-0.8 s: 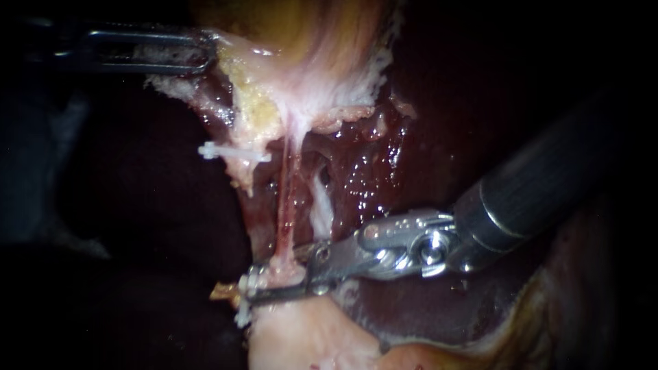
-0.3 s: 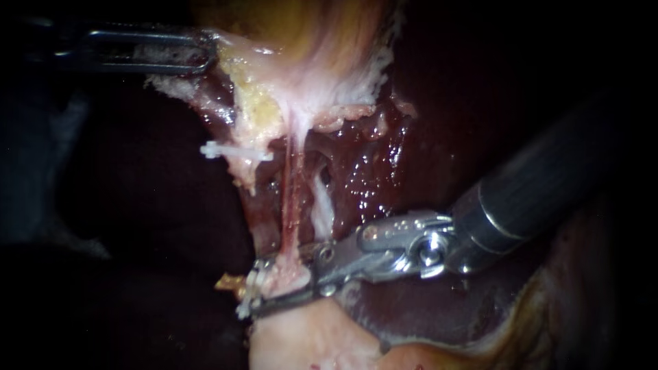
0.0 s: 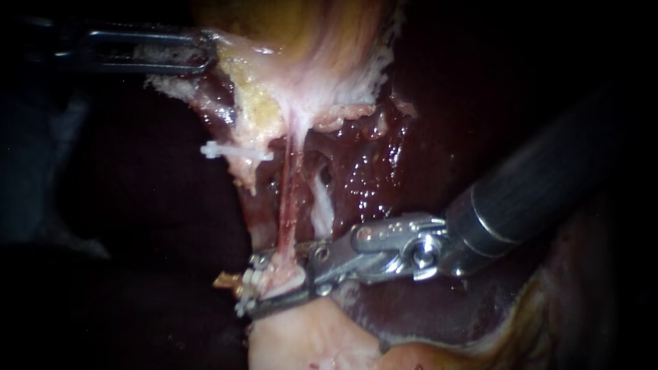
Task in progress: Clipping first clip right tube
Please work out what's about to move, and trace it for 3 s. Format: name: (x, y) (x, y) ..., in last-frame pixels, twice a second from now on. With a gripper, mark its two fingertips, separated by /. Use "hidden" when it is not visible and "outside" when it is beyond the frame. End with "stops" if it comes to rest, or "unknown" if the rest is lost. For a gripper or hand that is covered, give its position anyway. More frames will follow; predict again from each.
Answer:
right gripper: (245, 313)/(252, 261) (245, 305)/(253, 250) (245, 302)/(250, 249) (241, 313)/(241, 262) (235, 325)/(232, 273) (234, 324)/(230, 278) (233, 324)/(228, 282)

